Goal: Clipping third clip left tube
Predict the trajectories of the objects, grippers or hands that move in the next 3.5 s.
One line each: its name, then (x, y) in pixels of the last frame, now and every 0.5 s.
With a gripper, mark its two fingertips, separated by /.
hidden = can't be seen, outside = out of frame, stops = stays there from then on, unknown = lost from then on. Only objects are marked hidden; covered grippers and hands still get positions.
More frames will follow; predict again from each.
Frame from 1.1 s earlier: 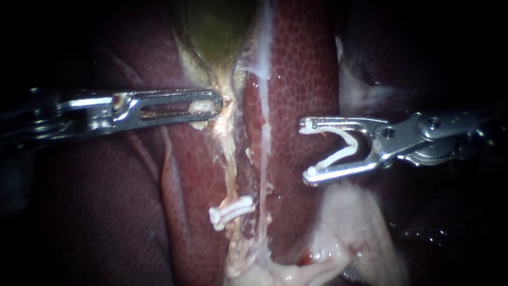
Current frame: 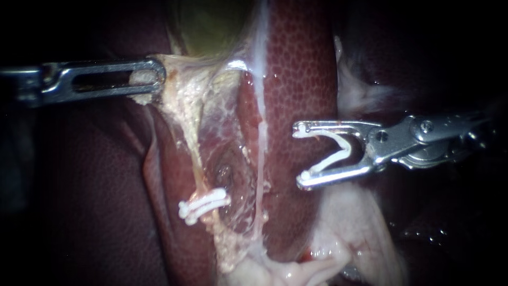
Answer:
white plastic surgical clip: (324, 153) (292, 154) (233, 151) (214, 166) (197, 176) (188, 173) (187, 169) (187, 169)
right gripper: (294, 128)/(298, 184) (262, 130)/(266, 183) (207, 129)/(206, 178) (192, 142)/(187, 189) (173, 154)/(172, 199) (161, 153)/(164, 197) (159, 153)/(162, 190) (159, 157)/(161, 186)

